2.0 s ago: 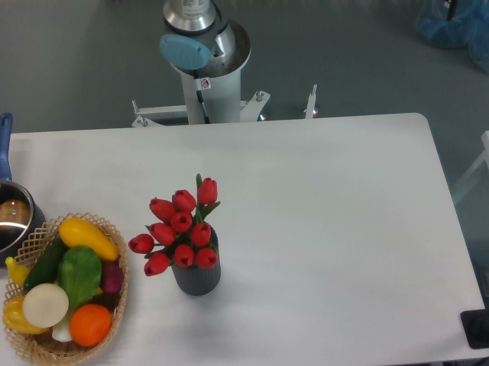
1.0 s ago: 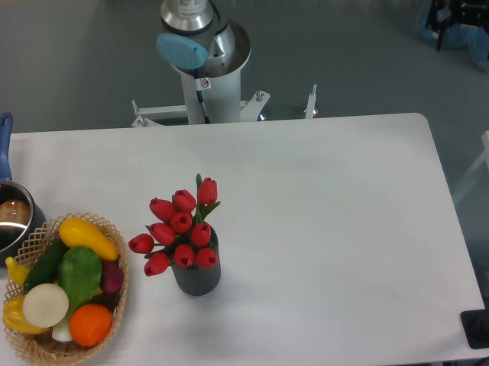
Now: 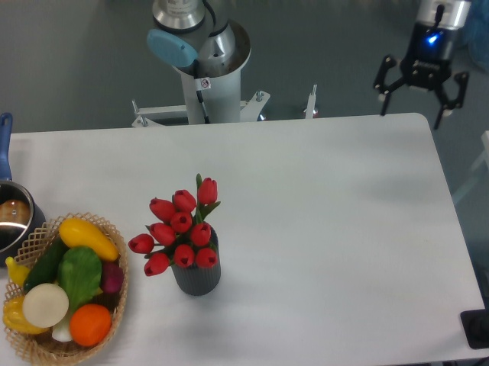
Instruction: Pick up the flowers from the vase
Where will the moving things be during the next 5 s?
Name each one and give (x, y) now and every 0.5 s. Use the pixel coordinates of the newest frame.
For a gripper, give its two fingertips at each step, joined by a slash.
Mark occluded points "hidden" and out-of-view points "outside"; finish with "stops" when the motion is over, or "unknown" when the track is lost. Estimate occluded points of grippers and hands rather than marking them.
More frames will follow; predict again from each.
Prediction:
gripper: (434, 127)/(385, 115) (381, 159)/(335, 140) (351, 179)/(306, 156) (325, 198)/(284, 171) (285, 209)/(249, 178) (255, 214)/(223, 181) (247, 228)/(215, 194) (238, 236)/(205, 202) (224, 241)/(193, 207) (215, 251)/(186, 215) (204, 255)/(176, 218)

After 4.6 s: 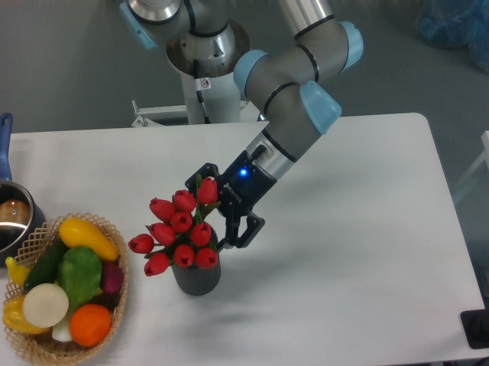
red tulip bouquet: (182, 231) (181, 231) (176, 232) (172, 233) (172, 233) (175, 227) (176, 218) (173, 197) (166, 167) (177, 135) (251, 119)
gripper: (213, 251)/(183, 215) (203, 255)/(175, 218) (195, 255)/(170, 221) (191, 252)/(173, 228) (187, 249)/(176, 234) (189, 245)/(181, 235) (190, 238)/(182, 227) (186, 221)/(176, 208) (181, 196)/(169, 183) (167, 162)/(154, 149) (265, 149)/(248, 138)

